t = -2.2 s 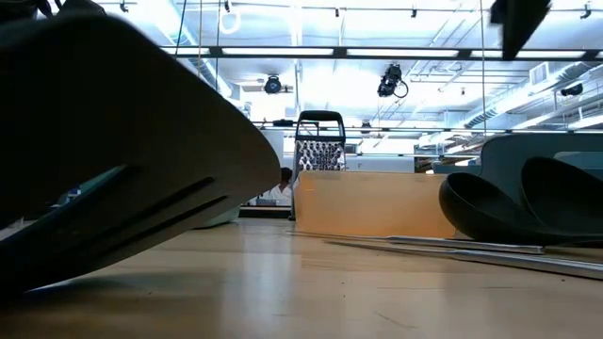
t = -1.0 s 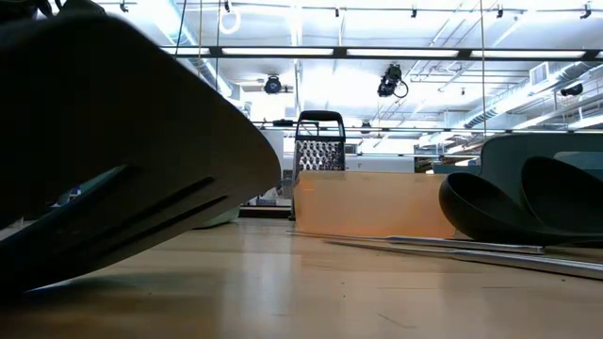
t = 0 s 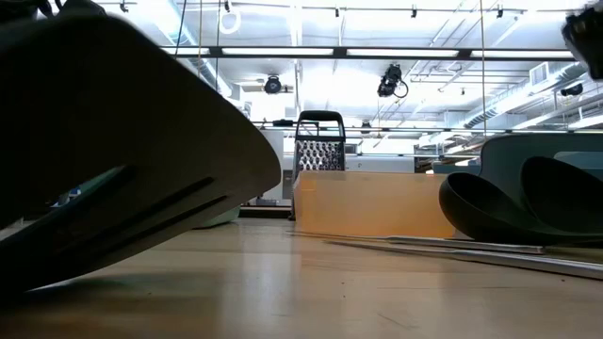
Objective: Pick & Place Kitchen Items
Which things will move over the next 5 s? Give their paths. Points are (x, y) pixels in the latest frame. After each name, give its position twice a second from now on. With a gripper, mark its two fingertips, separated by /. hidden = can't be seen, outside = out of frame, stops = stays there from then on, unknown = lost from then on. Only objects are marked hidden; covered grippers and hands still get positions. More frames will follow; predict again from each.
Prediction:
black ladle: (528, 217) (549, 217) (554, 217) (548, 217) (540, 217) (523, 207) (462, 21) (435, 32) (439, 43) (474, 85) (498, 123)
black serving spoon: (570, 200) (585, 200) (592, 200) stops
robot's right gripper: outside outside outside outside outside outside (554, 56)/(554, 66) (432, 57)/(432, 55) (458, 63)/(456, 58) (506, 86)/(499, 81) (529, 109)/(520, 105)

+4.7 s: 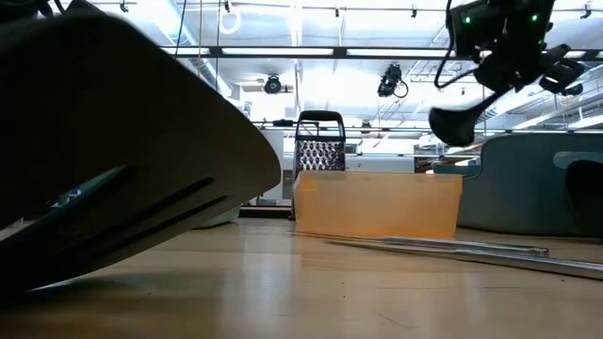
black ladle: (488, 102) (504, 137) (510, 170) (511, 181) (512, 186) (514, 188) (519, 187) (520, 190) (516, 196) hidden hidden
robot's right gripper: (515, 93)/(508, 89) (535, 117)/(526, 115) (523, 141)/(513, 139) (516, 150)/(506, 148) (519, 157)/(507, 155) (519, 155)/(506, 153) (509, 143)/(496, 140) (487, 129)/(478, 124) (405, 33)/(405, 33) outside outside

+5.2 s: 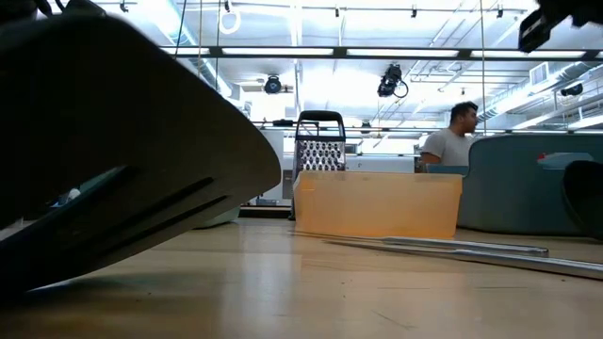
black slotted spatula: (104, 165) (104, 165) (104, 165) (104, 165) (104, 165) (104, 165) (104, 165) (100, 163) hidden hidden (221, 53)
robot's left gripper: (164, 93)/(164, 92) (165, 77)/(165, 76) (166, 50)/(166, 50) (123, 22)/(117, 17) outside outside outside outside outside outside/(163, 2) (192, 55)/(186, 60)
robot's right gripper: outside outside/(511, 0) (507, 12)/(505, 13) (506, 21)/(505, 22) (517, 12)/(515, 13) (515, 11)/(514, 13) (515, 11)/(513, 12) (511, 16)/(510, 18) stops

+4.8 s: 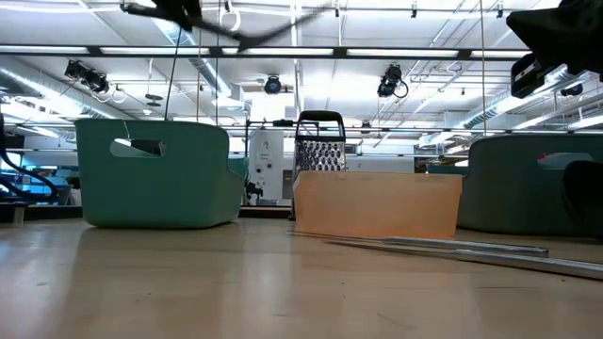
black slotted spatula: (226, 30) (213, 87) (173, 128) (158, 164) (154, 170) (153, 175) stops
robot's left gripper: (194, 32)/(188, 37) (184, 64)/(177, 68) (164, 108)/(155, 111) (155, 143)/(145, 145) (146, 154)/(136, 155) (154, 140)/(134, 144) (187, 46)/(180, 45) (189, 2)/(189, 2) (164, 52)/(164, 52) (155, 80)/(155, 80) (157, 77)/(157, 77)
robot's right gripper: (512, 15)/(511, 16) (511, 17)/(510, 18) (510, 18)/(509, 19) (510, 18)/(509, 19) (510, 18)/(509, 19) (510, 18)/(509, 20) (510, 20)/(509, 22) (510, 21)/(509, 22) (505, 27)/(503, 28) (501, 33)/(500, 34) (461, 22)/(460, 23)

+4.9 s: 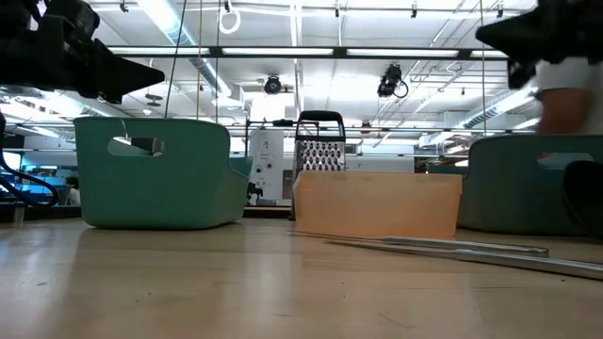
silver table knife: (476, 257) (476, 257) (476, 257) (476, 257) (476, 257) (476, 257) (476, 259) (465, 254) (454, 256) (459, 260) (462, 260)
robot's left gripper: (157, 82)/(156, 81) (157, 75)/(156, 74) (155, 73)/(155, 73) (155, 73)/(155, 72) (155, 73)/(155, 73) (155, 74)/(155, 74) (155, 74)/(155, 74) (155, 74)/(155, 74) (155, 74)/(155, 73) (145, 65)/(145, 65) (200, 52)/(200, 52)
robot's right gripper: (476, 31)/(475, 32) (440, 37)/(440, 38) (539, 140)/(539, 156) (565, 193)/(587, 215) outside outside outside outside outside outside outside/(594, 237)

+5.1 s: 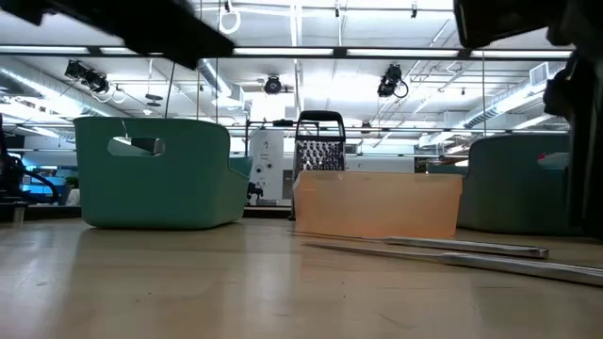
silver table knife: (462, 260) (462, 260) (458, 260) (437, 275) (427, 282) (430, 279) (432, 279) (432, 279) (434, 279) (440, 279) (447, 280)
robot's left gripper: (227, 53)/(227, 53) (323, 85)/(323, 85) (300, 117)/(300, 117) (267, 156)/(267, 156) (239, 154)/(239, 154) (246, 225)/(246, 225) (235, 240)/(235, 240) (232, 274)/(232, 274) (215, 293)/(215, 293) outside (235, 274)/(235, 274)
robot's right gripper: outside/(600, 239) outside outside outside outside outside outside outside outside outside outside

